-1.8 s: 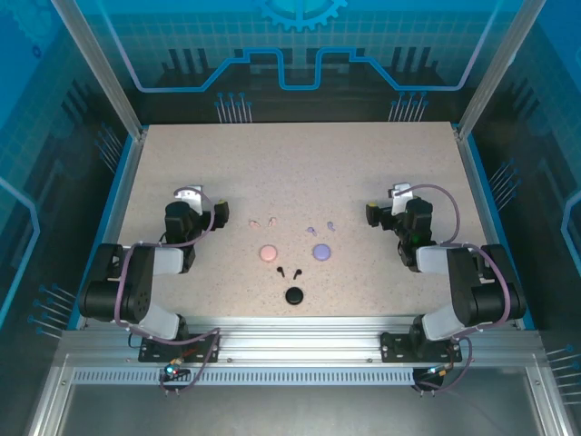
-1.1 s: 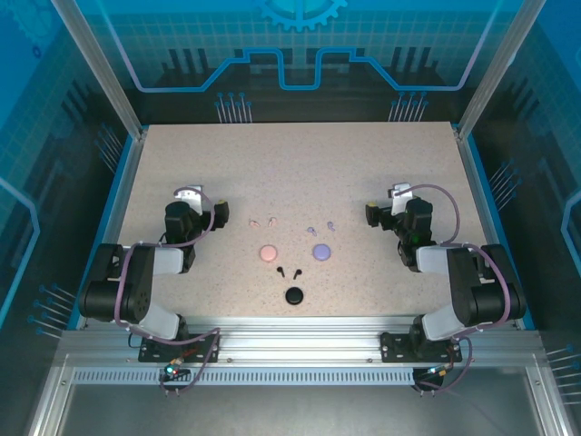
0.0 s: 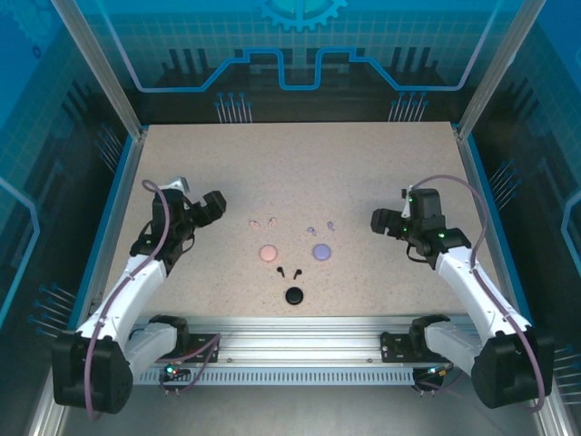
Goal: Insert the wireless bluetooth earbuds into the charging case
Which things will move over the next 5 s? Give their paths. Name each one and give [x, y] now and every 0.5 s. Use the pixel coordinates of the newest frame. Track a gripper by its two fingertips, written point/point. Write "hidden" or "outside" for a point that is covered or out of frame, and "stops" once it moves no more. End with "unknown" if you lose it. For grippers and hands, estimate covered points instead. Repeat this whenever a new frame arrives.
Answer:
black charging case: [294, 295] [294, 295] [294, 295] [294, 295] [294, 295] [294, 295] [292, 295] [299, 270] [310, 239] [306, 213] [300, 206]
robot's left gripper: [191, 210]/[218, 197] [219, 231]/[244, 216] [217, 228]/[241, 211] [205, 225]/[227, 206] [204, 223]/[225, 203] [206, 224]/[227, 204] [207, 223]/[228, 203] [206, 218]/[225, 198] [231, 215]/[246, 199] [272, 220]/[287, 215] [284, 213]/[294, 212]
robot's right gripper: [378, 218]/[406, 223] [325, 269]/[353, 267] [291, 279]/[322, 280] [284, 288]/[313, 290] [283, 292]/[308, 294] [285, 293]/[305, 295] [286, 293]/[302, 295] [287, 294]/[302, 295] [304, 234]/[317, 240] [303, 204]/[313, 213] [293, 197]/[303, 208]

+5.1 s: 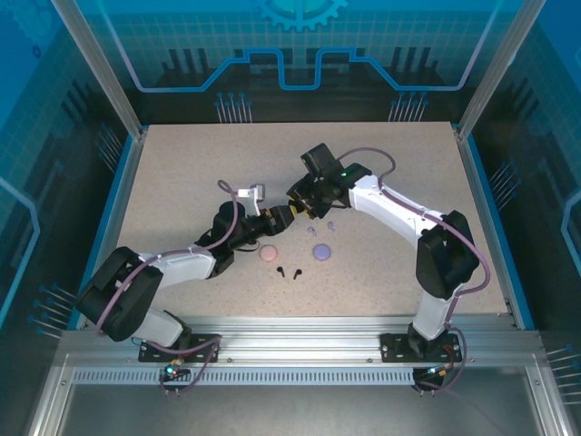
robot's left gripper: [285, 212]/[295, 210] [287, 208]/[294, 206] [289, 207]/[295, 205] [290, 206]/[294, 204] [290, 203]/[293, 202] [282, 203]/[285, 203] [291, 205]/[293, 206] [292, 203]/[294, 204] [293, 203]/[295, 203] [300, 201]/[301, 201] [301, 201]/[303, 202]
robot's right gripper: [293, 198]/[302, 209] [291, 200]/[300, 210] [289, 199]/[298, 210] [288, 198]/[297, 208] [306, 173]/[322, 191] [312, 194]/[326, 199] [305, 201]/[314, 199] [303, 201]/[311, 201] [315, 203]/[323, 204] [312, 198]/[317, 198] [311, 199]/[315, 199]

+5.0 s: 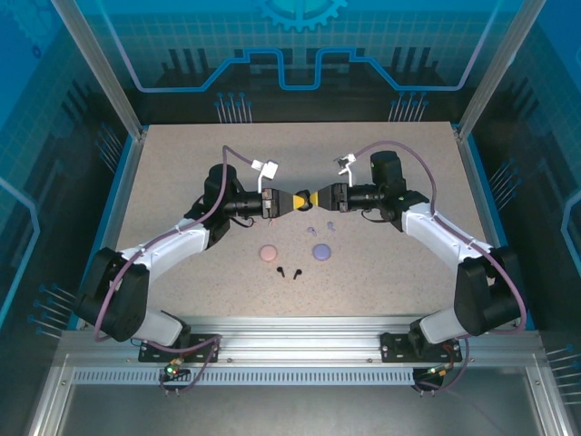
black charging case: [303, 200] [304, 199] [304, 199] [304, 197] [305, 193] [309, 190] [308, 196] [306, 200] [307, 199] [301, 198] [278, 191]
robot's left gripper: [301, 201]/[303, 202] [302, 200]/[304, 201] [303, 200]/[304, 200] [302, 199]/[304, 199] [294, 196]/[305, 197] [295, 178]/[304, 184] [300, 197]/[304, 199] [305, 203]/[308, 205] [305, 205]/[307, 205] [303, 203]/[305, 205] [279, 198]/[282, 201]
robot's right gripper: [311, 199]/[315, 199] [311, 200]/[316, 200] [311, 203]/[315, 203] [309, 201]/[309, 201] [312, 193]/[312, 193] [319, 191]/[319, 191] [319, 197]/[319, 197] [313, 198]/[313, 198] [314, 198]/[314, 198] [314, 196]/[320, 190] [329, 194]/[340, 190]

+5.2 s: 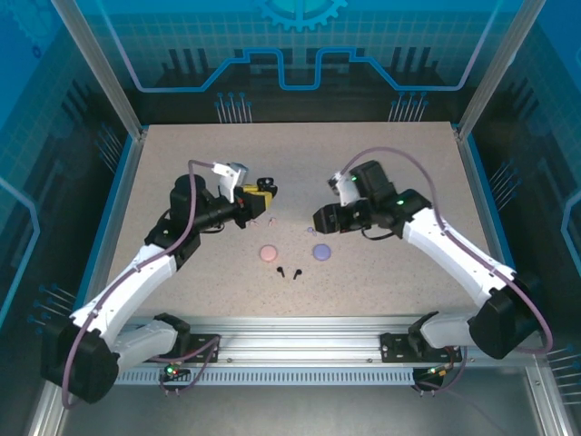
black charging case: [266, 188] [239, 163] [231, 160] [231, 160] [231, 160] [231, 160] [232, 161] [239, 165] [259, 174] [278, 181] [285, 183]
black earbud: [281, 272] [281, 272] [281, 272] [281, 272] [281, 272] [281, 272] [280, 267] [280, 260] hidden hidden hidden
robot's left gripper: [266, 192]/[269, 195] [239, 167]/[244, 170] [233, 165]/[238, 167] [232, 165]/[238, 167] [232, 165]/[238, 167] [233, 165]/[238, 167] [233, 165]/[238, 167] [239, 168]/[244, 170] [265, 182]/[269, 186] [280, 187]/[285, 192] [284, 187]/[289, 192]
robot's right gripper: [315, 223]/[329, 221] [287, 264]/[300, 259] [275, 269]/[286, 264] [276, 272]/[286, 267] [276, 270]/[284, 266] [277, 270]/[283, 267] [279, 268]/[282, 267] [286, 231]/[288, 230] [315, 165]/[316, 165] [306, 151]/[307, 150] [285, 163]/[287, 162]

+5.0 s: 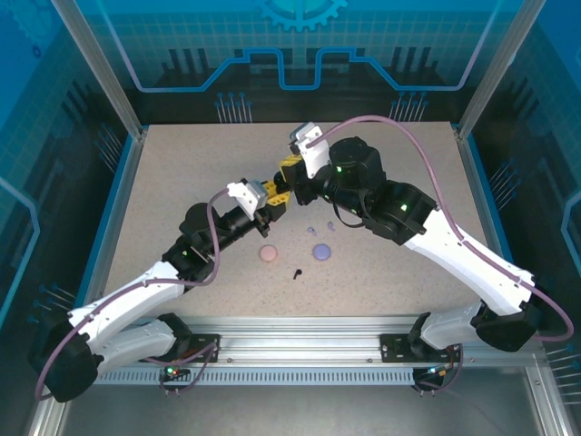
black charging case: [285, 183] [285, 182] [286, 180] [286, 178] [288, 180] [290, 181] [290, 180] [288, 178] [280, 172] [269, 165] [261, 163]
black earbud: hidden hidden hidden hidden hidden hidden hidden [285, 177] [278, 172] [267, 166] [259, 163]
robot's left gripper: [284, 187]/[289, 192] [285, 184]/[289, 190] [285, 184]/[289, 190] [285, 182]/[290, 188] [287, 185]/[292, 190] [288, 184]/[293, 190] [289, 184]/[293, 190] [288, 182]/[293, 188] [277, 175]/[283, 180] [268, 170]/[274, 175] [261, 168]/[268, 173]
robot's right gripper: [285, 163]/[287, 162] [283, 173]/[285, 172] [290, 170]/[291, 169] [289, 170]/[290, 169] [288, 170]/[288, 169] [291, 176]/[291, 175] [285, 180]/[292, 175] [290, 154]/[311, 144] [332, 195]/[352, 198] [305, 258]/[324, 264] [295, 265]/[311, 272]

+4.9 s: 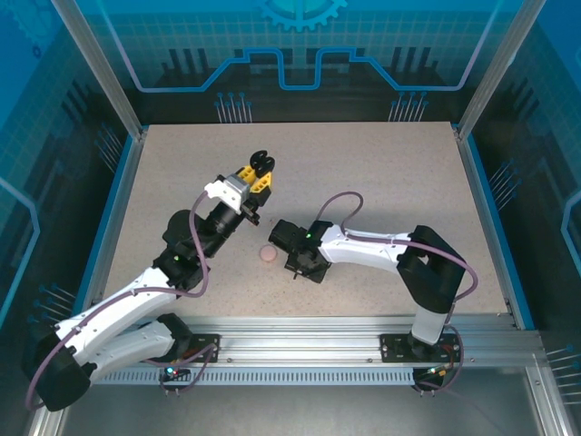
robot's right gripper: [297, 266]/[313, 273] [294, 268]/[307, 274] [296, 271]/[305, 275] [300, 273]/[304, 274] [299, 257]/[301, 258] [326, 184]/[327, 184] [309, 136]/[310, 136] [282, 144]/[283, 144] [280, 150]/[280, 150] [277, 157]/[277, 157] [275, 162]/[276, 162]

